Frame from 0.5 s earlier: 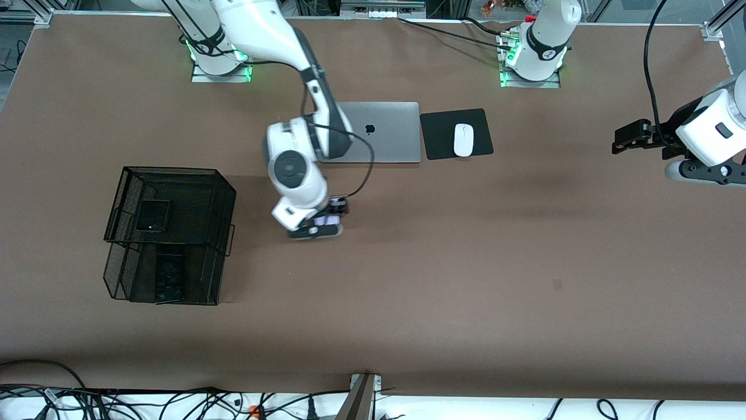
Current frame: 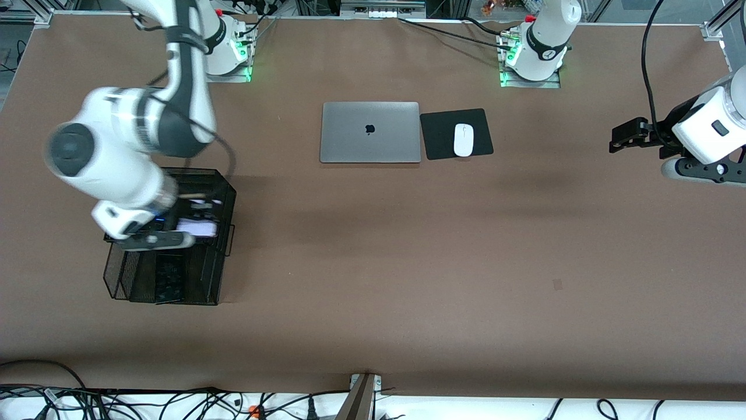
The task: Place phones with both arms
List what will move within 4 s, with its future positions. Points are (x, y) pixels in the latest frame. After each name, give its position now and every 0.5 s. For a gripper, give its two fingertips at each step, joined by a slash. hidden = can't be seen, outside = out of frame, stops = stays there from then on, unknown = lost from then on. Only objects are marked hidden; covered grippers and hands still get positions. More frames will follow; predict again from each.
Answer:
lavender folded phone: (197, 222) (190, 217) (182, 211) stops
robot's right gripper: (179, 223)/(212, 220) (164, 214)/(194, 213) (170, 213)/(199, 213) (166, 214)/(200, 213) (138, 216)/(175, 214) (105, 210)/(147, 208) (120, 213)/(162, 213) (118, 220)/(159, 223) (98, 220)/(140, 221)

